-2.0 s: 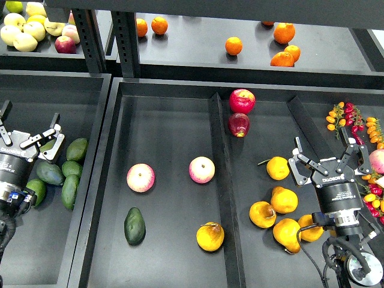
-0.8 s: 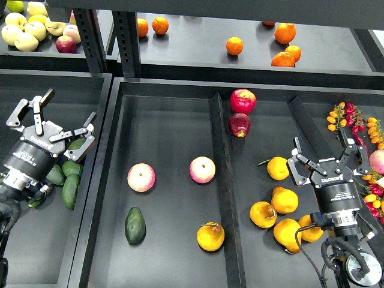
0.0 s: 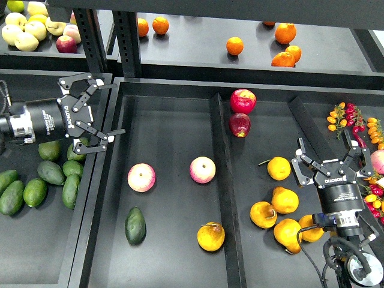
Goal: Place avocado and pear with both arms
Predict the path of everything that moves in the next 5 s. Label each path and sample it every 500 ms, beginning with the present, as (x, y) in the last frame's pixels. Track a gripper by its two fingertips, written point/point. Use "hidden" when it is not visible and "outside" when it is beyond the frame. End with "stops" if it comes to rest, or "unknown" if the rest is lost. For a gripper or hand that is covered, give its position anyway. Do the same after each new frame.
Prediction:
dark green avocado: (134, 226) (134, 226) (134, 226) (134, 226) (134, 226) (134, 226) (134, 226) (134, 227) (134, 227) (113, 209) (88, 183)
left gripper: (115, 86)/(124, 131) (166, 148)/(147, 187) (182, 186)/(154, 212) (170, 212)/(139, 228) (153, 215)/(121, 228) (145, 210)/(113, 225) (147, 209)/(117, 224) (146, 215)/(118, 228) (144, 221)/(119, 232) (123, 201)/(103, 211) (98, 174)/(78, 186)
right gripper: (300, 139)/(346, 131) (299, 139)/(346, 130) (299, 137)/(345, 129) (298, 136)/(344, 127) (299, 136)/(345, 127) (298, 136)/(345, 128) (299, 136)/(345, 127) (299, 135)/(345, 127) (299, 134)/(346, 126) (298, 134)/(344, 125) (296, 132)/(341, 123)

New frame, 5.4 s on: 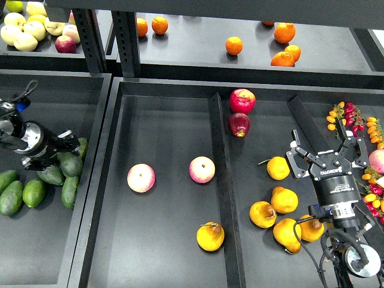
dark green avocado: (68, 163) (49, 181) (43, 196) (51, 203) (51, 201) stops
left gripper: (78, 153)/(58, 165) (59, 171)/(38, 183) (52, 185)/(31, 198) (57, 188)/(32, 207) (64, 185)/(36, 207) (71, 182)/(42, 206) (77, 182)/(49, 206) (78, 182)/(49, 206) (87, 170)/(61, 195) (89, 169)/(63, 194) (89, 168)/(64, 193)
right gripper: (295, 131)/(340, 121) (295, 130)/(340, 120) (295, 129)/(341, 119) (289, 129)/(333, 118) (269, 131)/(312, 114) (246, 136)/(280, 109) (241, 162)/(254, 123) (241, 165)/(252, 125) (231, 235)/(215, 203) (228, 245)/(210, 213) (223, 246)/(205, 215)

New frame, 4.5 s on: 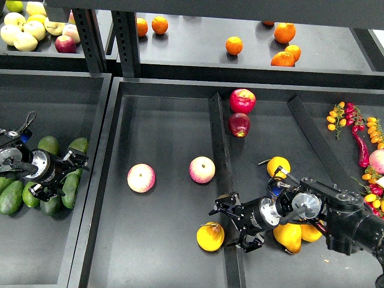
yellow pear: (210, 237) (210, 237) (210, 237) (209, 236) (209, 236) (207, 230) (197, 204) (210, 179) (249, 184) (262, 209) (269, 236)
right gripper: (227, 245)/(209, 214) (223, 246)/(205, 215) (220, 249)/(202, 218) (218, 248)/(202, 221) (216, 245)/(203, 224) (214, 238)/(202, 222) (204, 212)/(196, 198) (217, 188)/(211, 173) (256, 192)/(251, 177) (270, 216)/(264, 200) (277, 243)/(270, 227)

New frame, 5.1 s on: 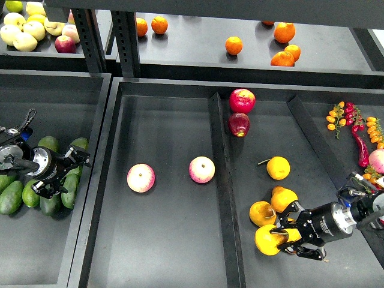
yellow pear: (270, 240) (268, 248) (269, 257) (265, 253) stops
left gripper: (91, 166)/(67, 192) (91, 167)/(67, 193) (92, 167)/(68, 193) (93, 164)/(70, 190) (98, 151)/(78, 179) (84, 111)/(77, 146) (89, 69)/(108, 107) (93, 90)/(122, 118) (77, 108)/(111, 130) (56, 134)/(95, 149) (49, 146)/(89, 159)
right gripper: (278, 247)/(271, 231) (276, 255)/(268, 239) (277, 264)/(269, 248) (275, 261)/(264, 237) (277, 254)/(263, 217) (274, 204)/(273, 165) (268, 158)/(285, 123) (235, 134)/(264, 107) (243, 134)/(277, 115) (258, 150)/(296, 137) (264, 164)/(302, 155)

